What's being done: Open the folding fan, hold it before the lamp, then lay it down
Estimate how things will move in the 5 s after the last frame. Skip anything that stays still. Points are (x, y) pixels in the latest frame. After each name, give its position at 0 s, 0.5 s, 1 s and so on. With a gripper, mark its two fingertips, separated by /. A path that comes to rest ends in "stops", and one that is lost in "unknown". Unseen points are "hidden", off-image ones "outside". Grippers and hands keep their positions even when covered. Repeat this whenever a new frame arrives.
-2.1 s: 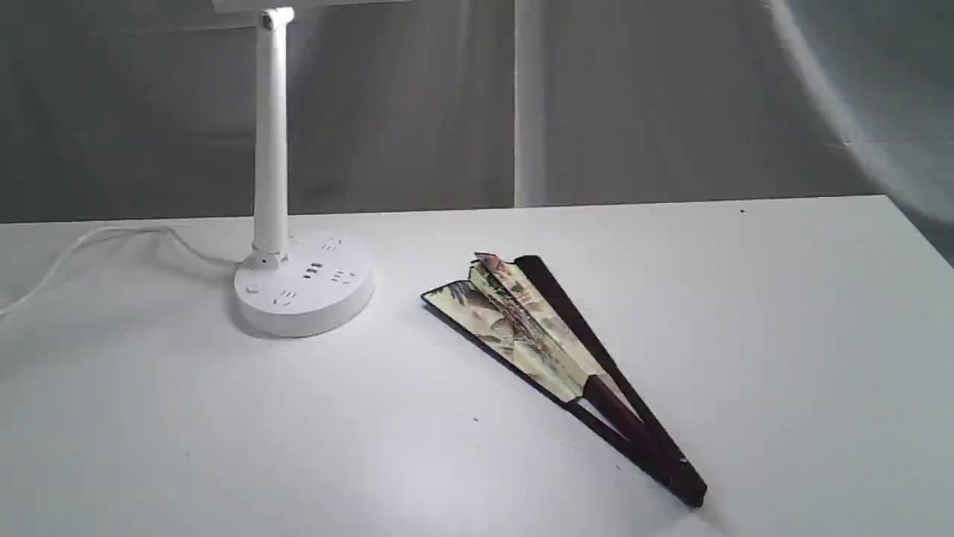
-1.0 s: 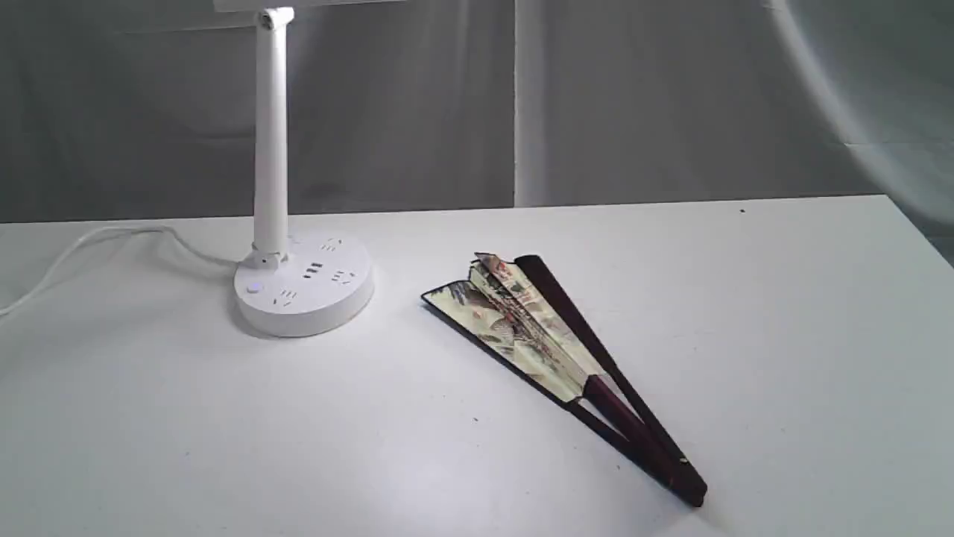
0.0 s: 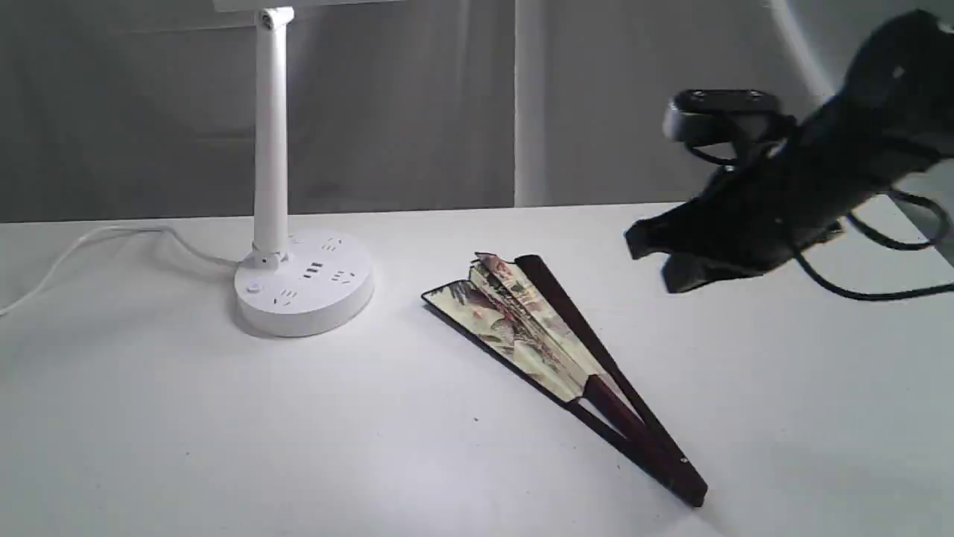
painted folding fan: (556, 358) (556, 358) (556, 358) (554, 360) (543, 368) (549, 371) (565, 336) (581, 292) (529, 258) (528, 257) (520, 252)
robot's right gripper: (680, 282)/(680, 282) (608, 233)/(608, 233) (611, 300)/(618, 301) (558, 321)/(597, 328) (535, 334)/(567, 341) (551, 346)/(564, 348) (576, 298)/(589, 299) (585, 261)/(598, 259) (543, 222)/(554, 223) (542, 222)/(553, 222) (535, 214)/(546, 215)

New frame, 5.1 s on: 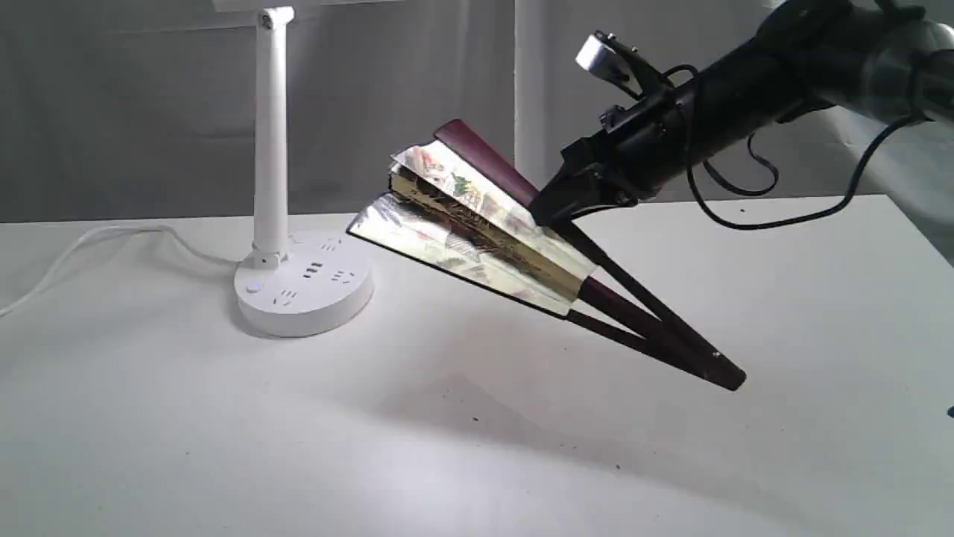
painted folding fan: (519, 251) (519, 249) (514, 245) (509, 241) (508, 233) (520, 226) (534, 219) (522, 230) (495, 246) (440, 244) (441, 249)
robot's left gripper: outside outside (84, 344)/(84, 344) (347, 296)/(347, 296) (415, 244)/(421, 227) (438, 263)/(452, 223) (412, 241)/(432, 204) (386, 221)/(401, 178) stops
robot's right gripper: (535, 214)/(546, 215) (535, 213)/(545, 214) (534, 213)/(545, 214) (527, 205)/(538, 207) (522, 198)/(532, 200) (518, 190)/(528, 193) (547, 181)/(559, 185) (525, 194)/(536, 199) (495, 204)/(504, 209) (456, 209)/(459, 211) (453, 217)/(457, 219)

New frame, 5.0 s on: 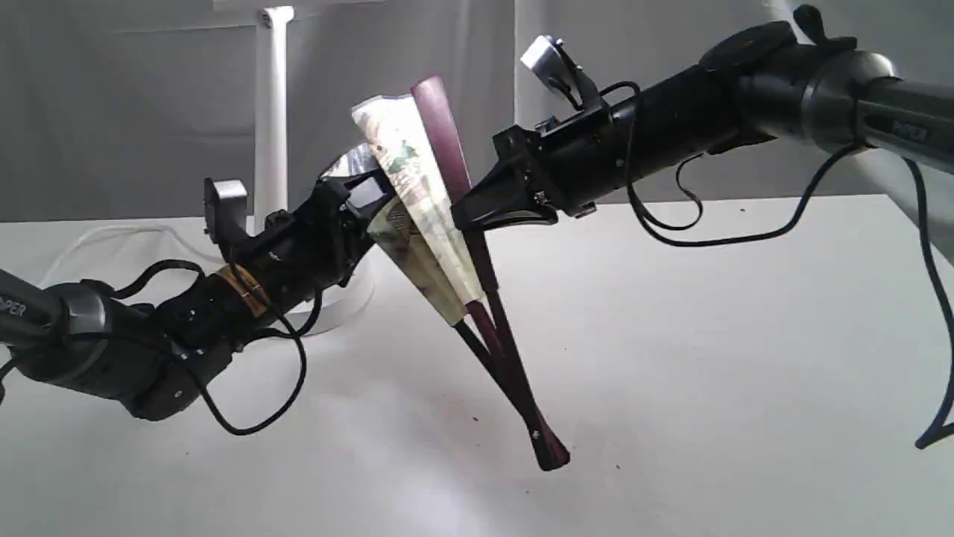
painted folding fan: (441, 249) (442, 253) (443, 256) (440, 254) (432, 255) (425, 257) (422, 258) (422, 264) (432, 290) (443, 313) (445, 302)
robot's left gripper: (387, 218)/(401, 175) (370, 214)/(380, 184) (372, 217)/(384, 186) (372, 217)/(384, 185) (374, 212)/(382, 191) (371, 213)/(382, 186) (375, 206)/(379, 194) (375, 196)/(376, 190) (383, 209)/(383, 208) (395, 226)/(395, 225) (402, 204)/(402, 203)
robot's right gripper: (453, 217)/(457, 219) (455, 222)/(459, 224) (456, 224)/(460, 225) (453, 219)/(456, 221) (436, 226)/(439, 228) (435, 226)/(438, 228) (435, 231)/(439, 233) (436, 234)/(441, 236) (420, 208)/(465, 230) (452, 165)/(505, 179) (512, 108)/(543, 139)

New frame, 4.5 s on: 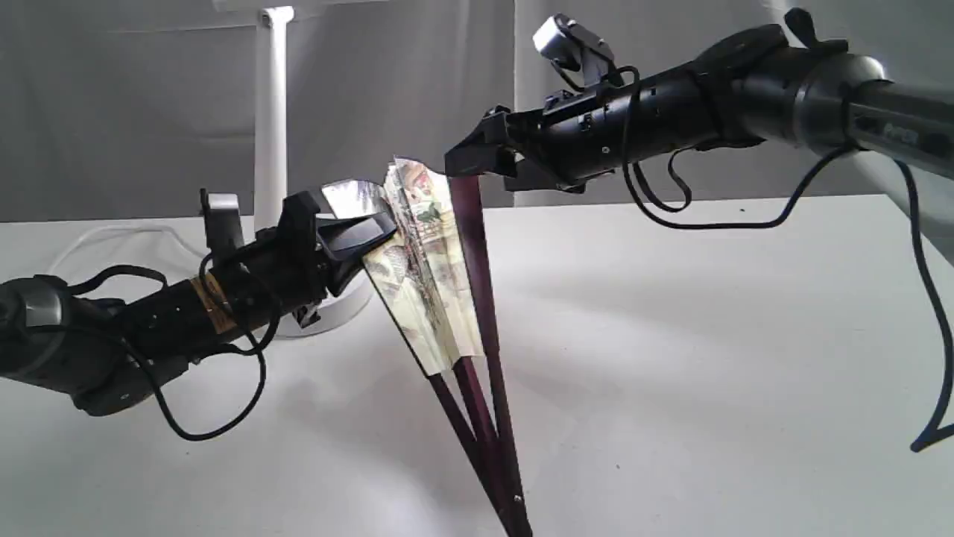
painted folding fan: (443, 313) (445, 302) (445, 290) (442, 280) (440, 274) (440, 278) (437, 274) (438, 274) (439, 274) (447, 267) (466, 234)
robot's left gripper: (395, 226)/(395, 225) (402, 204)/(402, 203) (405, 204)/(405, 203) (403, 192)/(403, 191) (398, 183)/(398, 182) (399, 184)/(399, 183) (401, 188)/(401, 187) (401, 188)/(401, 187) (403, 192)/(403, 191) (400, 187)/(400, 186) (388, 176)/(388, 175)
robot's right gripper: (452, 165)/(505, 179) (512, 108)/(543, 139) (527, 166)/(542, 196) (484, 186)/(504, 215) (500, 146)/(533, 180) (419, 138)/(452, 178) (421, 145)/(432, 159) (425, 150)/(428, 153) (426, 153)/(428, 155) (445, 148)/(446, 150) (505, 127)/(506, 129)

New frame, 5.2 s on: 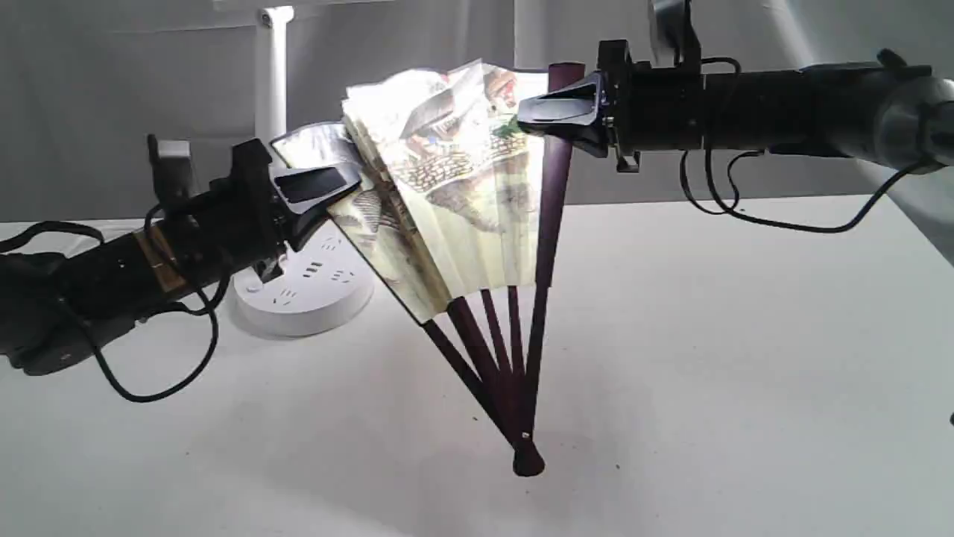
painted folding fan: (459, 219) (473, 214) (487, 210) (499, 210) (508, 205) (512, 207) (513, 227) (501, 214) (491, 210) stops
robot's left gripper: (358, 176)/(358, 175) (318, 215)/(318, 214) (317, 239)/(317, 237) (318, 263)/(317, 262) (308, 282)/(308, 281) (305, 303)/(305, 301) (303, 343)/(303, 340) (284, 320)/(284, 318) (269, 333)/(269, 331) (271, 338)/(271, 336) (272, 362)/(272, 359)
robot's right gripper: (520, 118)/(521, 120) (575, 109)/(576, 111) (645, 99)/(646, 102) (679, 105)/(680, 108) (716, 103)/(717, 107) (739, 107)/(740, 110) (739, 123)/(740, 126) (744, 114)/(745, 118) (751, 111)/(751, 115) (751, 111)/(751, 115) (766, 116)/(766, 120)

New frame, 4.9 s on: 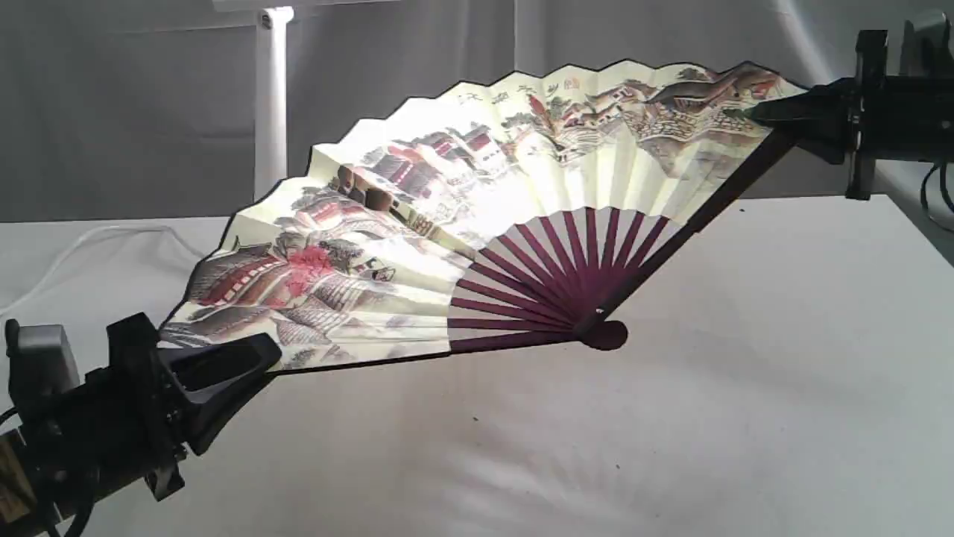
painted folding fan: (492, 216) (496, 214) (491, 194) (489, 167) (494, 171) (498, 183) (500, 186) (501, 188) (501, 201) (497, 236) (512, 290)
robot's left gripper: (271, 361)/(271, 358) (285, 380)/(285, 378) (288, 374)/(288, 371) (269, 333)/(269, 332) (266, 329)/(266, 328) (263, 332)/(263, 330) (262, 331)/(262, 330) (264, 335)/(264, 333) (259, 342)/(259, 341) (270, 380)/(270, 379) (295, 470)/(296, 465)
robot's right gripper: (764, 115)/(765, 119) (786, 116)/(786, 120) (798, 112)/(798, 117) (812, 81)/(812, 87) (819, 84)/(819, 88) (823, 104)/(822, 108) (824, 105)/(823, 109) (825, 105)/(825, 109) (824, 115)/(824, 119) (799, 176)/(799, 180) (790, 228)/(791, 231)

